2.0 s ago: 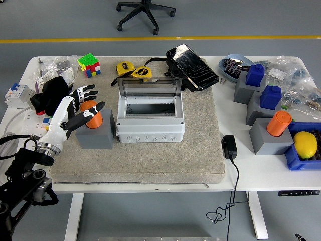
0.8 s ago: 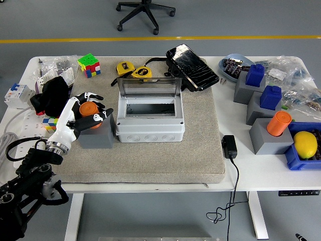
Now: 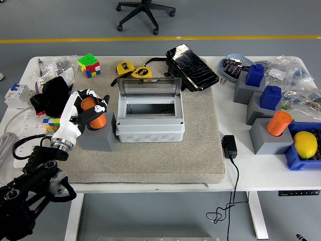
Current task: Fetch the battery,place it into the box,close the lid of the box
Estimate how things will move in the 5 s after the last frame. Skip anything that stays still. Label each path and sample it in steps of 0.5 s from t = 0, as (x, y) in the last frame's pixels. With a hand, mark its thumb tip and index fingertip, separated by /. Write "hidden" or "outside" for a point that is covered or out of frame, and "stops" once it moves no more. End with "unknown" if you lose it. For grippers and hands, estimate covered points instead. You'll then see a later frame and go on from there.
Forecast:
orange cylindrical battery: (94, 113) (113, 90) (156, 91) (163, 101) (160, 106) (155, 111) (146, 109) (144, 109) (144, 109) (147, 109) (159, 109)
left robot hand: (108, 96)/(98, 101) (138, 88)/(128, 91) (177, 97)/(171, 85) (179, 108)/(177, 92) (182, 115)/(174, 94) (188, 119)/(177, 92) (193, 117)/(181, 91) (189, 110)/(176, 87) (156, 111)/(143, 91) (157, 121)/(145, 102) (192, 122)/(181, 102)
human hand on the left: outside outside outside outside (37, 47)/(35, 51) (55, 45)/(53, 49) (80, 36)/(77, 39) (79, 43)/(77, 48) stops
human hand on the right: outside outside outside outside (124, 25)/(131, 33) (130, 61)/(140, 71) (134, 80)/(141, 91) stops

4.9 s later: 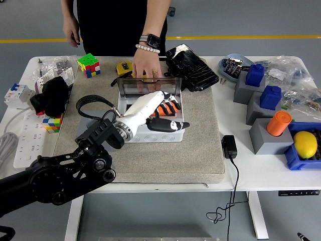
orange cylindrical battery: (164, 109) (139, 109) (134, 112) (134, 112) (134, 112) (134, 112) (135, 113) (135, 115) stops
tinted transparent box lid: (149, 87) (149, 87) (149, 87) (149, 88) (150, 90) (150, 97) (151, 104) (152, 107) stops
left robot hand: (189, 125)/(179, 104) (202, 112)/(191, 91) (180, 92)/(168, 74) (174, 91)/(163, 72) (172, 96)/(163, 76) (176, 109)/(167, 89) (179, 117)/(170, 98) (180, 111)/(172, 95) (174, 101)/(172, 87) (152, 72)/(147, 57) (104, 54)/(93, 40)
human hand on the left: (79, 43)/(77, 48) (78, 43)/(76, 48) (79, 43)/(77, 48) (79, 43)/(77, 48) (80, 43)/(78, 48) (84, 35)/(82, 40) outside outside outside outside outside
human hand on the right: (134, 78)/(140, 91) (134, 78)/(140, 91) (134, 78)/(140, 91) (134, 78)/(139, 91) (133, 78)/(138, 89) (133, 76)/(136, 88) (127, 75)/(135, 90) (118, 74)/(133, 91) (115, 74)/(131, 90) (93, 73)/(109, 86) outside

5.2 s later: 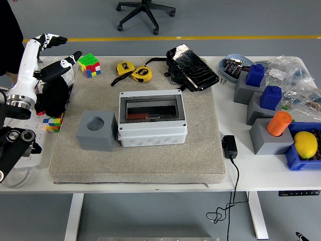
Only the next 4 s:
left robot hand: (81, 53)/(67, 40) (48, 49)/(30, 35) (34, 51)/(13, 37) (33, 52)/(13, 38) (34, 55)/(14, 42) (37, 57)/(19, 45) (37, 58)/(19, 46) (36, 56)/(18, 45) (36, 53)/(18, 42)

